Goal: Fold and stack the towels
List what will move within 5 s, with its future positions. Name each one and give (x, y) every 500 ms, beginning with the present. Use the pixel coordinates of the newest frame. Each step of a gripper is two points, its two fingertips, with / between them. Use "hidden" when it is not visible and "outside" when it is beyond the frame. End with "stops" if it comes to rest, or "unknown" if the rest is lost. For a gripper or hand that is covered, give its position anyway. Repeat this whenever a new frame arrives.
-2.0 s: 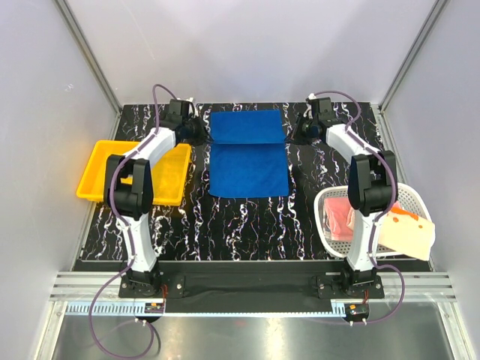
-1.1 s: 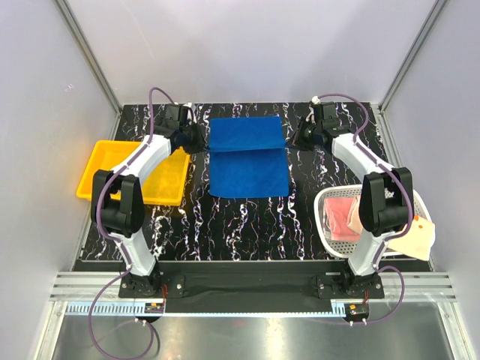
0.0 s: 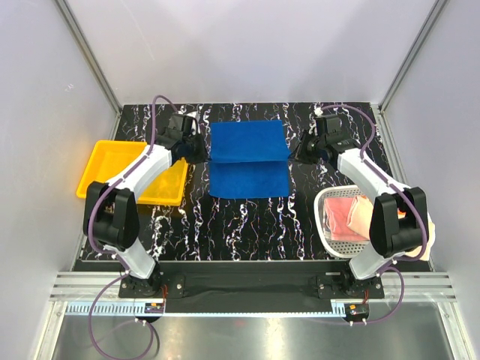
blue towel: (248, 160) (249, 162) (250, 164) (250, 165) (250, 167) (250, 168) (250, 175) (249, 182) stops
robot's left gripper: (210, 159)/(210, 159) (214, 179)/(214, 179) (214, 171)/(214, 171) (210, 170)/(210, 170) (215, 194)/(215, 194) (214, 195)/(214, 195) (214, 203)/(214, 203) (206, 212)/(214, 212) (207, 161)/(216, 160) (206, 147)/(215, 145) (207, 147)/(214, 146)
robot's right gripper: (289, 158)/(289, 158) (289, 177)/(289, 177) (288, 168)/(288, 168) (291, 169)/(291, 169) (288, 196)/(288, 196) (289, 194)/(289, 194) (288, 203)/(288, 203) (284, 208)/(293, 211) (273, 161)/(284, 164) (280, 142)/(290, 144) (282, 144)/(290, 146)

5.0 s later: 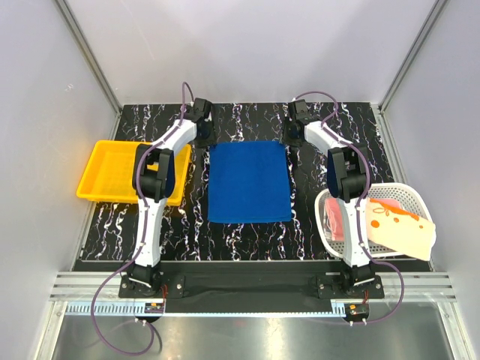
blue towel: (249, 182) (249, 181) (248, 180) (247, 177) (247, 174) (247, 182) (248, 187) (248, 191) (249, 192) (249, 193) (247, 196)
robot's left gripper: (207, 147)/(214, 146) (211, 145)/(213, 145) (213, 143)/(213, 143) (213, 135)/(213, 135) (212, 132)/(212, 132) (209, 151)/(209, 151) (211, 174)/(211, 174) (208, 184)/(208, 184) (208, 199)/(209, 199) (206, 193)/(209, 193) (216, 201)/(217, 201)
robot's right gripper: (282, 144)/(290, 146) (282, 142)/(287, 143) (283, 142)/(283, 142) (283, 137)/(283, 137) (285, 135)/(285, 135) (290, 155)/(290, 155) (289, 175)/(289, 175) (290, 191)/(290, 191) (292, 201)/(295, 202) (291, 194)/(298, 196) (281, 200)/(289, 202)

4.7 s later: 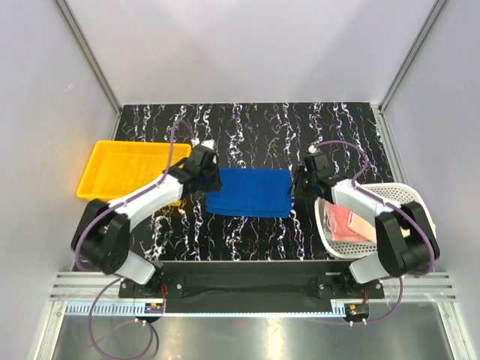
blue towel: (249, 193) (245, 199) (236, 205) (235, 205) (235, 205) (235, 205) (237, 205) (254, 209) (300, 209) (335, 207) (351, 206)
robot's left gripper: (219, 186)/(221, 186) (214, 203)/(214, 203) (195, 211)/(199, 211) (238, 194)/(252, 194) (258, 202)/(274, 203) (259, 205)/(276, 206) (262, 207)/(273, 207) (274, 210)/(274, 210) (325, 201)/(325, 201) (367, 192)/(367, 192) (383, 188)/(383, 188)
robot's right gripper: (288, 194)/(296, 196) (280, 208)/(284, 209) (276, 214)/(290, 217) (305, 172)/(321, 176) (332, 169)/(349, 171) (335, 173)/(353, 175) (336, 173)/(354, 175) (337, 172)/(356, 173) (349, 170)/(368, 170) (373, 177)/(390, 173) (377, 181)/(394, 175)

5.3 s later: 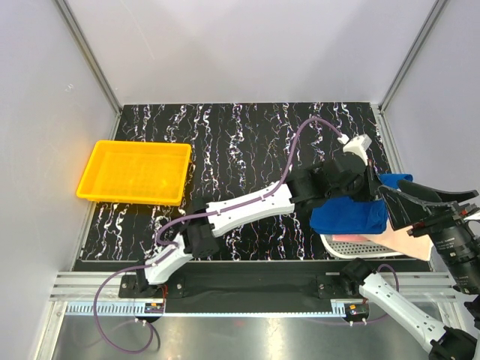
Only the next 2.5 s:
blue towel: (355, 207) (356, 212) (354, 217) stops
robot's left gripper: (388, 192)/(388, 192) (391, 204)/(391, 204) (388, 214)/(393, 213) (389, 215)/(400, 214) (354, 195)/(366, 194) (252, 181)/(267, 179)
robot's right gripper: (380, 183)/(397, 177) (385, 192)/(401, 185) (378, 192)/(393, 186) (373, 190)/(389, 185) (354, 182)/(375, 178) (308, 166)/(332, 166)

